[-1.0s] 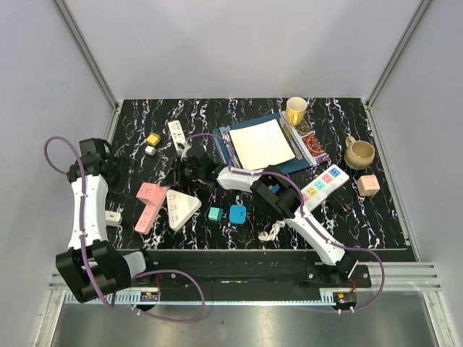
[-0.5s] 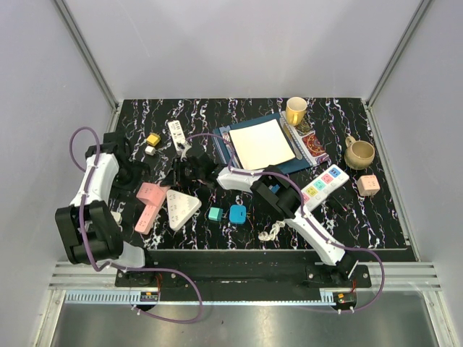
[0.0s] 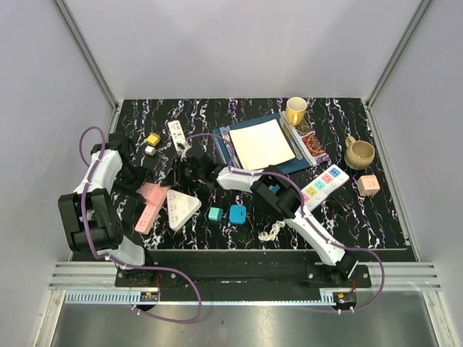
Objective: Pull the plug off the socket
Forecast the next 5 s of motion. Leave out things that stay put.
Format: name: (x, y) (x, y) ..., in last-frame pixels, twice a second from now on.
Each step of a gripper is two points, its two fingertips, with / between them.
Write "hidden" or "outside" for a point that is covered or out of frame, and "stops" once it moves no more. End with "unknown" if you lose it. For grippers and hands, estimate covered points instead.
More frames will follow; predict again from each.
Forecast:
pink cube plug: (149, 193) (147, 189) (144, 186) (143, 185) (141, 183) (140, 181) (139, 179) (138, 179) (139, 180) stops
pink power strip: (152, 208) (151, 205) (146, 202) (145, 201) (144, 199) (142, 195) (141, 192) (139, 191) (141, 192) stops
robot's left gripper: (146, 199)/(153, 186) (144, 197)/(152, 183) (140, 192)/(149, 179) (137, 192)/(149, 181) (137, 192)/(148, 180) (135, 185)/(147, 175) (135, 185)/(148, 176) (135, 182)/(148, 174) (137, 186)/(151, 178) stops

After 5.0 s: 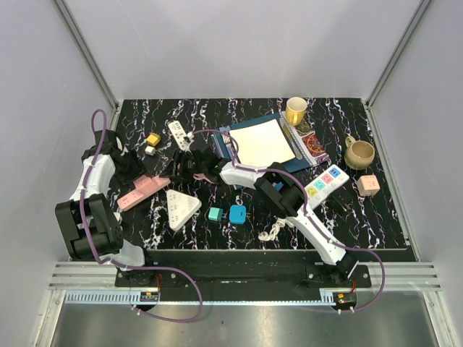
pink cube plug: (141, 181) (140, 181) (138, 180) (139, 178) (139, 180) (140, 178) (138, 173) (128, 167) (127, 168) (130, 174) (131, 176)
robot's left gripper: (139, 185)/(152, 176) (139, 184)/(151, 175) (135, 185)/(148, 176) (136, 185)/(149, 176) (136, 184)/(149, 175) (134, 181)/(147, 171) (132, 176)/(146, 167) (118, 168)/(132, 159) (119, 169)/(133, 161) (111, 161)/(132, 148) (142, 138)/(167, 135)
robot's right gripper: (161, 177)/(170, 180) (159, 177)/(166, 180) (161, 180)/(163, 181) (161, 180)/(164, 181) (162, 178)/(165, 179) (163, 179)/(165, 179) (163, 179)/(165, 179) (158, 181)/(171, 183) (158, 179)/(174, 181) (165, 165)/(183, 163) (219, 163)/(241, 161)

